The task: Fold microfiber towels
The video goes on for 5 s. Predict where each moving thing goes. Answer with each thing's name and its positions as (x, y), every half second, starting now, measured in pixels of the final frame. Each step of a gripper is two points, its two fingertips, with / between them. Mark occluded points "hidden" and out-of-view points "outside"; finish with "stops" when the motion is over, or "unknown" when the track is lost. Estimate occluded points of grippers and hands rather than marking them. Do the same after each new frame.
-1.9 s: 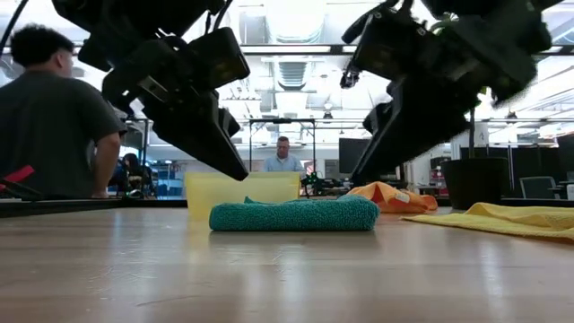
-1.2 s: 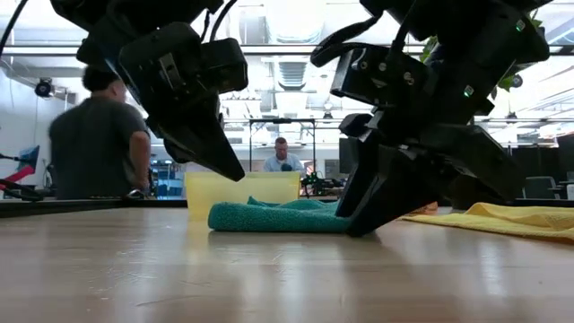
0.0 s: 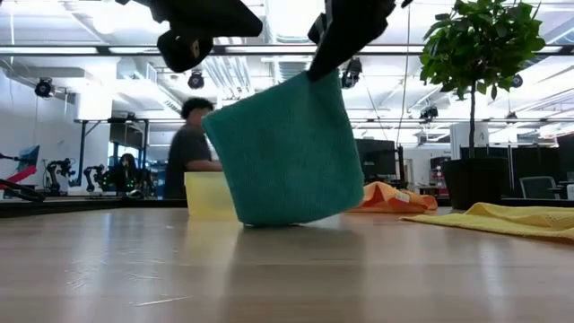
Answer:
teal microfiber towel: (287, 151) (269, 136) (269, 137) (244, 128) (248, 106) (252, 143) (255, 178) (250, 183) (246, 186) stops
robot's left gripper: (259, 30)/(259, 30) (262, 85)/(267, 62) (238, 128)/(237, 121) (217, 100)/(217, 100) (224, 86)/(224, 86) (242, 127)/(242, 127) (231, 162)/(231, 162) (223, 181)/(223, 181) (217, 191)/(217, 191) (220, 185)/(220, 185) (229, 175)/(229, 175)
robot's right gripper: (310, 80)/(310, 80) (293, 62)/(293, 62) (291, 64)/(291, 64) (286, 74)/(286, 74) (280, 68)/(280, 68) (292, 108)/(292, 108) (286, 145)/(286, 145) (285, 156)/(285, 156) (280, 156)/(280, 156) (283, 161)/(283, 161) (284, 163)/(284, 163)

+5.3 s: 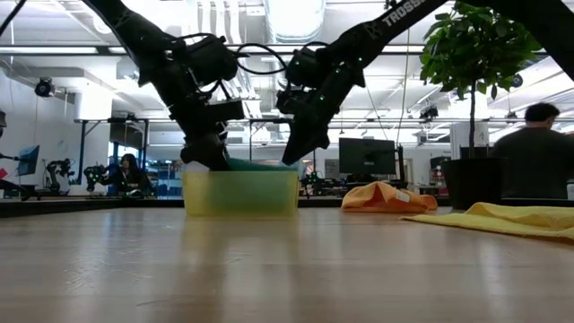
orange microfiber towel: (387, 199) (387, 199) (387, 199) (387, 199) (387, 199) (387, 199) (387, 199) (387, 199) (387, 199) (369, 177) (352, 155)
robot's left gripper: (230, 173)/(230, 176) (229, 156)/(229, 163) (228, 161)/(228, 162) (207, 123)/(207, 123) (176, 108)/(176, 108) (202, 66)/(202, 66) (236, 62)/(236, 62) (239, 64)/(239, 64) (239, 67)/(239, 67) (239, 67)/(239, 67) (235, 60)/(235, 60)
robot's right gripper: (284, 162)/(286, 164) (274, 150)/(275, 153) (278, 190)/(278, 190) (292, 128)/(292, 128) (374, 95)/(374, 95) (401, 131)/(411, 138) (409, 166)/(421, 181) (416, 188)/(427, 203) (412, 192)/(420, 206) (400, 185)/(400, 185) (350, 120)/(350, 120)

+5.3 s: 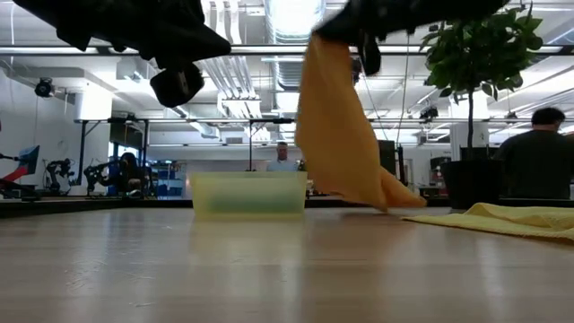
orange microfiber towel: (342, 142) (406, 175) (458, 200) (462, 190) (466, 179) (457, 176) (447, 173) (438, 170) (429, 178) (395, 205) (391, 201)
robot's left gripper: (229, 50)/(229, 50) (238, 40)/(238, 40) (311, 50)/(311, 50) (342, 162)/(341, 158) (347, 173)/(346, 181) (351, 198)/(355, 213) (341, 196)/(344, 206) (336, 136)/(336, 137) (292, 150)/(292, 150) (269, 169)/(269, 169) (282, 145)/(282, 145)
robot's right gripper: (311, 35)/(311, 35) (434, 26)/(434, 26) outside outside (555, 39)/(555, 39) (538, 29)/(538, 29) (537, 23)/(537, 24) (535, 41)/(535, 41) outside (424, 26)/(412, 56) (328, 112)/(320, 136)

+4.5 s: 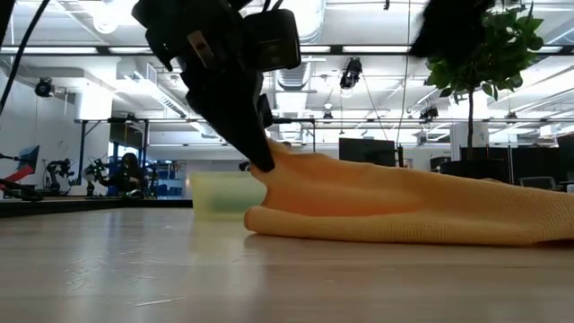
orange microfiber towel: (395, 205) (391, 201) (395, 207) (395, 208) (404, 207) (407, 206) (404, 205) (413, 197) (432, 124) (399, 149) (367, 175)
robot's left gripper: (269, 169)/(269, 169) (282, 145)/(282, 145) (234, 173)/(234, 173) (232, 175)/(232, 175) (235, 173)/(235, 173) (233, 174)/(233, 174) (233, 175)/(233, 175) (226, 179)/(226, 179) (247, 109)/(247, 109) (258, 87)/(258, 87) (255, 92)/(255, 92)
robot's right gripper: (424, 26)/(412, 56) (328, 112)/(320, 136) (384, 147)/(370, 172) (378, 180)/(366, 192) (467, 228)/(453, 233) (495, 208)/(482, 215) (547, 213)/(532, 219) (543, 188)/(542, 189) (485, 51)/(485, 52) (411, 40)/(411, 40) (378, 42)/(378, 42)

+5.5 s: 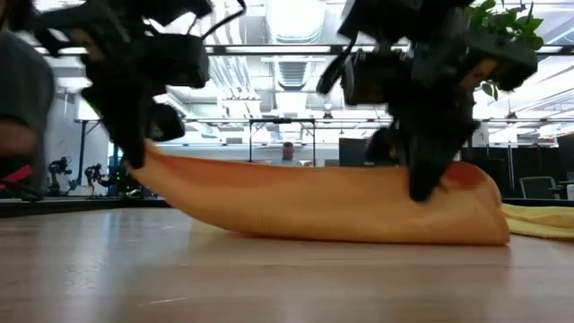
orange microfiber towel: (334, 200) (337, 207) (346, 207) (349, 208) (350, 206) (339, 172) (338, 132) (359, 133) (379, 134) (395, 131) (417, 129)
robot's left gripper: (140, 166)/(140, 166) (125, 169)/(125, 169) (127, 168)/(127, 168) (131, 165)/(131, 165) (135, 163)/(135, 163) (159, 124)/(159, 124) (176, 36)/(176, 36) outside outside outside outside
robot's right gripper: (418, 203)/(418, 203) (418, 190)/(418, 190) (420, 188)/(420, 189) (432, 193)/(424, 200) (430, 184)/(424, 189) (413, 123)/(413, 123) (399, 15)/(399, 15) outside outside outside outside

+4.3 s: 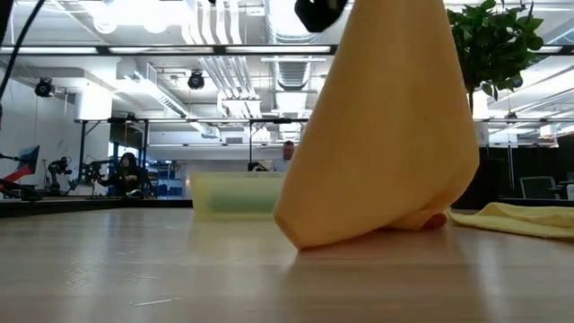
orange microfiber towel: (386, 133) (408, 127) (430, 131) (430, 133) (392, 128) (382, 129) (370, 131) (343, 133) (305, 121) (270, 96) (273, 100)
robot's left gripper: outside outside outside outside outside outside outside outside (240, 26)/(240, 25) outside (203, 84)/(203, 84)

